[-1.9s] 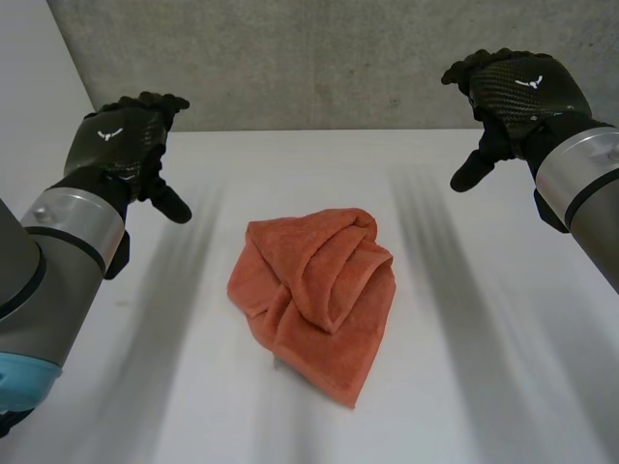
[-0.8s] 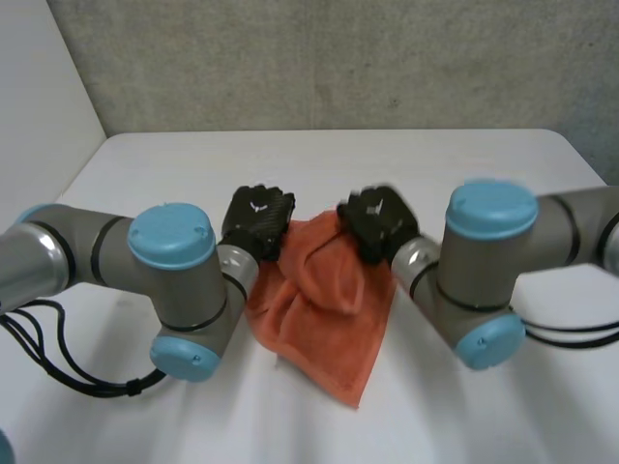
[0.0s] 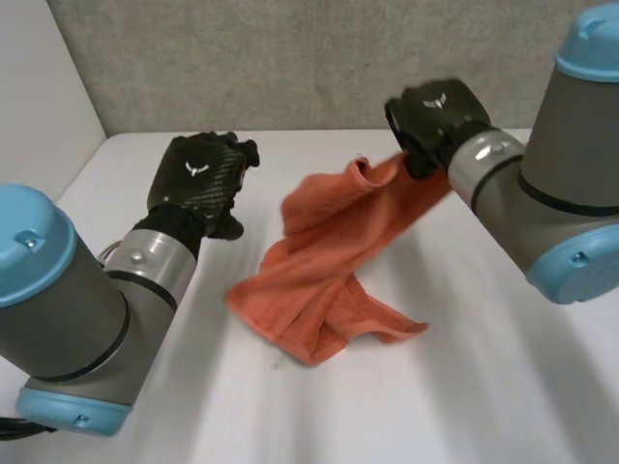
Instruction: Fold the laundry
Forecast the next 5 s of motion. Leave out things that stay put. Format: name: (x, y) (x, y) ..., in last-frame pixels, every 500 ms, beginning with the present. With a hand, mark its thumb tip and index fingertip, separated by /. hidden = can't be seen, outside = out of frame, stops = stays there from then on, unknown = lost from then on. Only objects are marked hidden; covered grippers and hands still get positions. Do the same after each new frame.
orange towel: (329, 263) (329, 280) (330, 282) (332, 283) (333, 285) (325, 282) (301, 246) (298, 263) (322, 122) (319, 168) (308, 234)
left hand: (237, 231)/(254, 160) (300, 250)/(318, 174) (262, 234)/(274, 152) (287, 255)/(298, 184) (329, 286)/(339, 229) (311, 264)/(321, 220) (230, 189)/(241, 153) (208, 214)/(222, 179) outside (181, 215)/(191, 182) (186, 228)/(195, 191)
right hand: (415, 172)/(399, 140) (404, 276)/(374, 230) (420, 256)/(400, 182) (449, 260)/(430, 180) (481, 270)/(461, 191) (425, 276)/(410, 207) (365, 184)/(359, 141) (379, 197)/(364, 167) outside (405, 237)/(372, 203) (400, 254)/(381, 191)

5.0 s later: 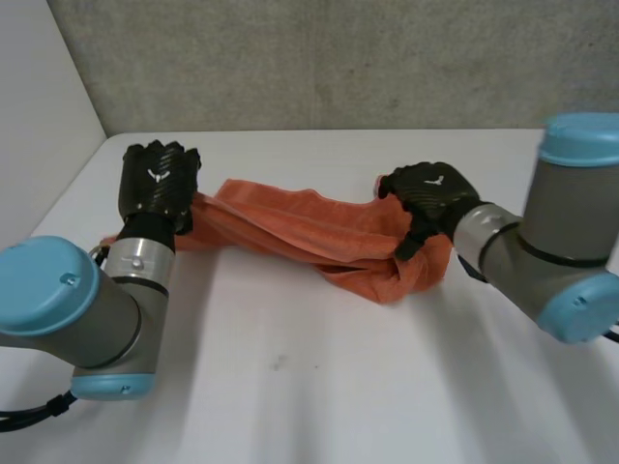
orange towel: (308, 234) (309, 232) (308, 234) (303, 255) (298, 276) (294, 288) (292, 287) (295, 282) (314, 303) (319, 24) (289, 192)
left hand: (186, 228)/(195, 191) (186, 215)/(196, 178) (184, 206)/(194, 169) (175, 216)/(185, 180) (165, 226)/(175, 192) (160, 233)/(170, 198) (160, 234)/(170, 199) (155, 234)/(164, 201) (148, 277)/(162, 246) outside (159, 291)/(173, 253)
right hand: (400, 254)/(381, 191) (399, 275)/(391, 228) (400, 293)/(401, 258) (412, 303)/(407, 260) (423, 314)/(413, 262) (421, 313)/(408, 262) (422, 288)/(409, 251) (458, 217)/(446, 186) (531, 264)/(507, 245) outside (473, 282)/(445, 244)

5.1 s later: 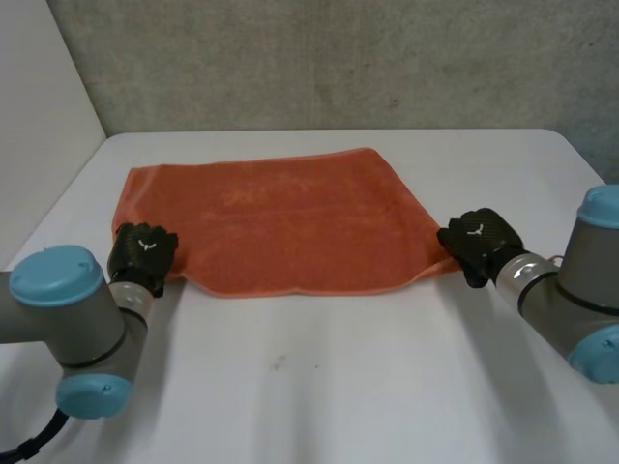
orange towel: (283, 225) (283, 233) (282, 237) (284, 236) (285, 222) (299, 264) (299, 215) (309, 129) (314, 214) (326, 298) (343, 285)
left hand: (159, 291)/(173, 253) (126, 297)/(142, 244) (138, 316)/(160, 257) (150, 305)/(165, 269) (132, 287)/(145, 259) (90, 329)/(115, 295) (115, 199)/(132, 170) (130, 172)/(142, 142) (139, 273)/(155, 237) (111, 328)/(140, 292) (169, 234)/(185, 203)
right hand: (473, 282)/(445, 244) (511, 269)/(493, 240) (515, 270)/(498, 242) (514, 272)/(497, 243) (517, 265)/(503, 238) (576, 304)/(549, 279) (531, 172)/(514, 145) (508, 133)/(491, 99) (524, 254)/(500, 220) (609, 331)/(567, 295) (514, 237)/(491, 201)

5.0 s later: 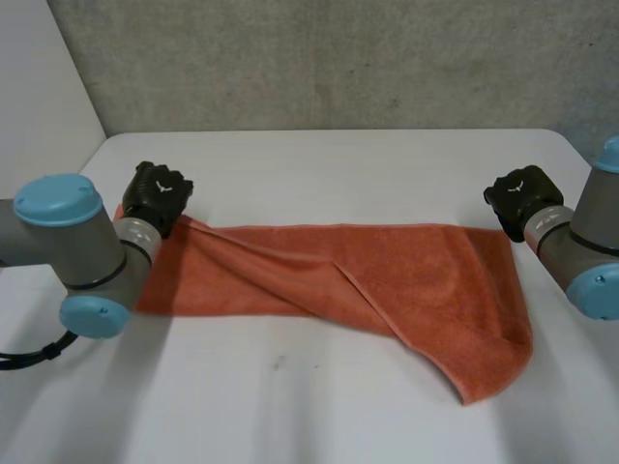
orange towel: (343, 285) (343, 285) (343, 285) (343, 285) (343, 285) (342, 283) (340, 282) (341, 277) (342, 259) (333, 224) (328, 200)
left hand: (169, 234)/(185, 203) (180, 242)/(197, 210) (177, 242)/(195, 210) (174, 243)/(193, 210) (173, 243)/(192, 210) (170, 246)/(190, 213) (161, 252)/(182, 217) (158, 250)/(178, 216) (168, 236)/(183, 204) (165, 226)/(177, 194) (163, 226)/(174, 194)
right hand: (514, 237)/(491, 201) (471, 347)/(449, 280) (461, 373)/(436, 298) (454, 393)/(428, 316) (456, 392)/(433, 333) (469, 371)/(452, 325) (512, 334)/(496, 296) (538, 259)/(525, 235) (515, 234)/(500, 206) (506, 230)/(490, 197) (506, 232)/(489, 196)

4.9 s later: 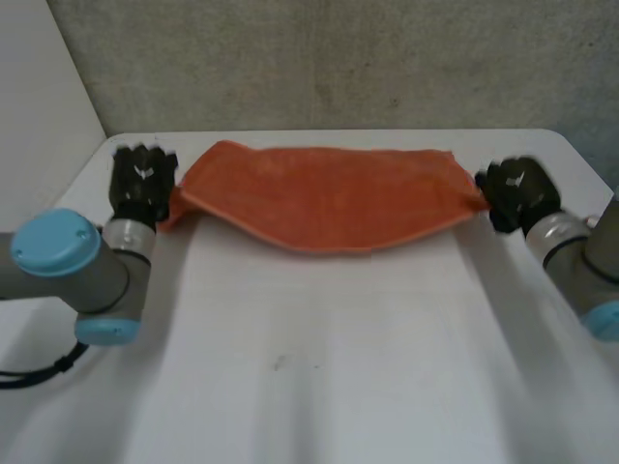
orange towel: (327, 196) (334, 217) (339, 227) (340, 228) (377, 277) (379, 277) (379, 275) (380, 274) (383, 271) (368, 278) (363, 277)
left hand: (162, 218)/(173, 186) (166, 260)/(179, 225) (156, 287)/(169, 253) (151, 291)/(165, 255) (98, 349)/(135, 300) (157, 320)/(186, 280) (167, 334)/(196, 294) (170, 318)/(192, 287) (171, 303)/(190, 278) (117, 319)/(142, 284) (137, 299)/(161, 265)
right hand: (499, 226)/(482, 189) (536, 256)/(519, 223) (559, 274)/(543, 246) (553, 280)/(537, 251) (617, 353)/(589, 317) (597, 325)/(570, 296) (593, 321)/(570, 293) (591, 324)/(568, 296) (589, 326)/(567, 298) (598, 360)/(566, 327) (580, 287)/(555, 259)

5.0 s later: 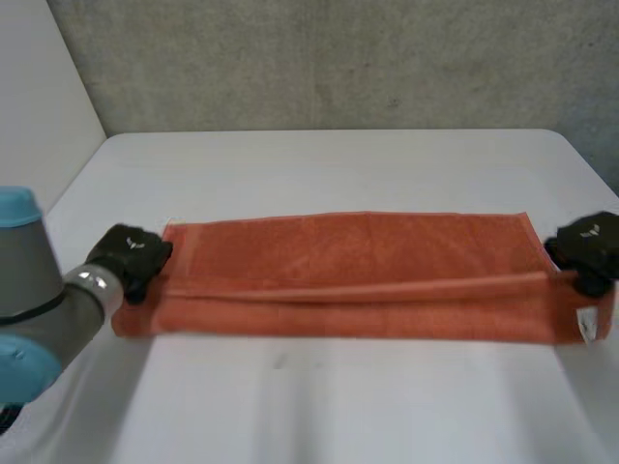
orange towel: (363, 277) (368, 264) (372, 253) (369, 253) (365, 253) (366, 252) (426, 264) (353, 263) (356, 263) (348, 264) (325, 266)
left hand: (137, 299)/(161, 265) (170, 264)/(194, 217) (194, 239)/(218, 179) (190, 252)/(213, 182) (185, 265)/(207, 184) (182, 276)/(204, 187) (174, 275)/(195, 185) (172, 272)/(193, 181) (243, 278)/(268, 193) (282, 280)/(308, 198) (275, 276)/(296, 192)
right hand: (580, 287)/(555, 259) (555, 246)/(534, 202) (537, 217)/(520, 163) (550, 240)/(536, 196) (564, 264)/(551, 229) (582, 277)/(572, 251) (583, 205)/(571, 169) (279, 312)/(232, 268) (394, 301)/(370, 266) (440, 290)/(428, 253) (383, 280)/(366, 223)

